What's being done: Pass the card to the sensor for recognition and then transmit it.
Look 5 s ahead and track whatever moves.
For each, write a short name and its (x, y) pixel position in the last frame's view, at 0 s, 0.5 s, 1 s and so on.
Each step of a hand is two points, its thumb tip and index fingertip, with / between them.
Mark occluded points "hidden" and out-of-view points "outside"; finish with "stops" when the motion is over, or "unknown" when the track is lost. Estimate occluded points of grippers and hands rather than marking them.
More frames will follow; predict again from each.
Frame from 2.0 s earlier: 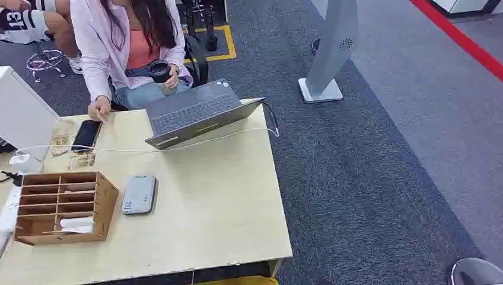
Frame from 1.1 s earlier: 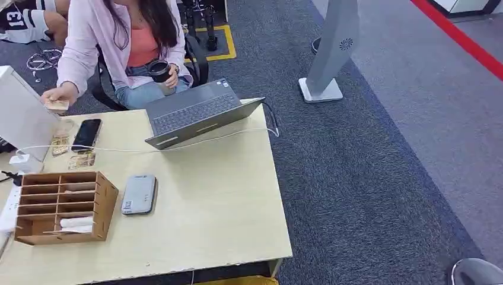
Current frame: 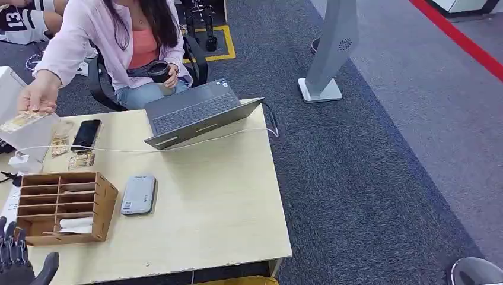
gold printed card: (24, 120) (59, 132) (94, 144) (91, 129) (83, 114) (75, 111) (75, 120) (91, 141) (102, 156) (109, 162) (110, 170)
robot hand: (54, 254)/(22, 231) (75, 212)/(34, 181) (96, 169)/(47, 131) (90, 146)/(43, 93) (82, 131)/(39, 73) (73, 123)/(48, 88) (72, 124)/(68, 117) (95, 146)/(94, 139) (107, 161)/(108, 154) (105, 166)/(106, 159) (106, 173)/(105, 165)
human hand on the left: (34, 109)/(22, 113) (62, 123)/(52, 127) (90, 137)/(82, 142) (86, 125)/(78, 131) (77, 109)/(68, 115) (72, 104)/(64, 110) (78, 109)/(75, 115) (106, 113)/(105, 120) (122, 115)/(124, 123) stops

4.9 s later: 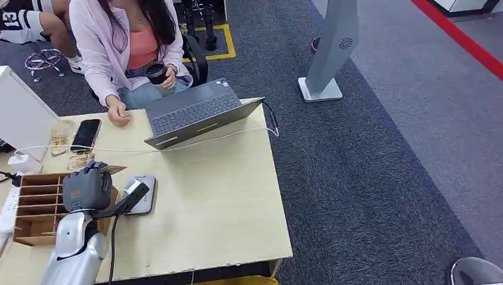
gold printed card: (110, 170) (111, 171) (120, 169) (129, 167) (137, 166) (139, 169) (142, 177) (146, 183) (135, 162) (90, 87) (86, 88)
wooden desk organizer: (64, 207) (64, 207) (61, 207) (57, 208) stops
cup with black lid: (159, 79) (159, 80) (157, 80) (155, 81) (150, 80) (131, 74) (127, 61) (151, 54) (175, 42) stops
robot hand: (106, 173)/(105, 165) (108, 174)/(106, 166) (117, 171)/(115, 163) (127, 169)/(125, 160) (135, 167)/(133, 159) (137, 170)/(136, 161) (141, 179)/(139, 169) (145, 185)/(143, 176) (133, 164)/(131, 155) (86, 91)/(81, 80) (85, 95)/(77, 81)
human hand on the left: (123, 115)/(125, 122) (124, 115)/(126, 122) (96, 122)/(100, 129) (68, 129)/(74, 136) (56, 123)/(64, 131) (102, 72)/(109, 85) (114, 62)/(128, 75) (125, 64)/(142, 74) (91, 83)/(108, 105) (94, 94)/(103, 107) (103, 82)/(91, 90)
human hand on the right: (160, 67)/(166, 76) (160, 68)/(166, 76) (159, 69)/(164, 78) (158, 71)/(162, 80) (153, 71)/(155, 80) (136, 66)/(132, 74) (132, 54)/(127, 60) (156, 47)/(158, 53) (167, 33)/(185, 36) stops

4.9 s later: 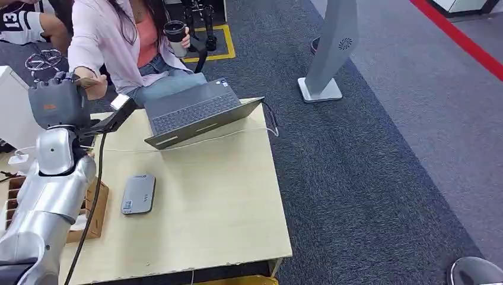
gold printed card: (83, 83) (99, 106) (112, 125) (119, 127) stops
cup with black lid: (177, 39) (176, 39) (175, 41) (177, 44) (177, 45) (175, 47) (167, 50) (152, 47) (137, 45) (136, 48) (145, 53)
robot hand: (80, 87)/(75, 76) (104, 126)/(88, 98) (121, 173)/(97, 131) (110, 239)/(88, 198) (101, 253)/(86, 206) (87, 250)/(72, 204) (84, 251)/(68, 204) (81, 253)/(64, 207) (78, 256)/(60, 210) (73, 252)/(60, 216) (69, 244)/(62, 224)
human hand on the left: (103, 78)/(89, 87) (103, 99)/(101, 104) (106, 116)/(112, 118) (120, 115)/(119, 120) (124, 113)/(126, 119) (123, 108)/(127, 113) (123, 85)/(126, 91) (123, 70)/(131, 76) (122, 55)/(137, 60) (126, 52)/(144, 56) (133, 57)/(153, 61)
human hand on the right: (167, 31)/(187, 32) (166, 32)/(186, 33) (166, 34)/(185, 35) (168, 37)/(187, 38) (168, 38)/(188, 40) (165, 39)/(185, 41) (159, 41)/(176, 44) (150, 39)/(159, 43) (141, 38)/(141, 43) (143, 41)/(140, 46) (152, 46)/(151, 52)

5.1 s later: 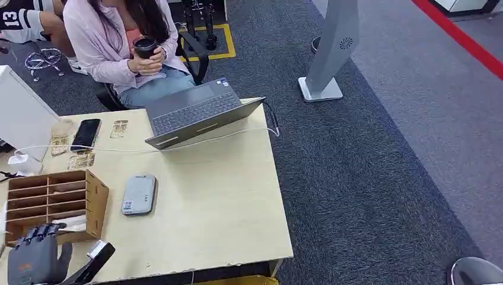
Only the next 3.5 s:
gold printed card: (55, 231) (61, 232) (62, 225) (59, 205) (47, 172) (14, 123) (13, 114) (29, 111)
wooden desk organizer: (54, 208) (51, 219) (50, 224) stops
cup with black lid: (147, 54) (157, 53) (163, 52) (164, 51) (167, 50) (171, 51) (167, 50) (165, 47)
robot hand: (68, 242)/(63, 225) (67, 240)/(63, 228) (62, 230)/(59, 221) (58, 209)/(53, 201) (45, 177)/(41, 169) (11, 128)/(9, 119) (7, 122)/(3, 111) (13, 128)/(0, 110)
human hand on the left: (134, 57)/(155, 62) (77, 42)/(72, 49) (25, 54)/(16, 75) (16, 92)/(27, 132) (30, 101)/(48, 137) (6, 103)/(20, 124) (15, 108)/(20, 120) (23, 102)/(33, 111)
human hand on the right: (153, 47)/(153, 53) (154, 40)/(165, 50) (155, 35)/(171, 48) (155, 34)/(172, 46) (158, 33)/(176, 45) (162, 34)/(181, 45) (158, 33)/(176, 44) (156, 31)/(174, 43)

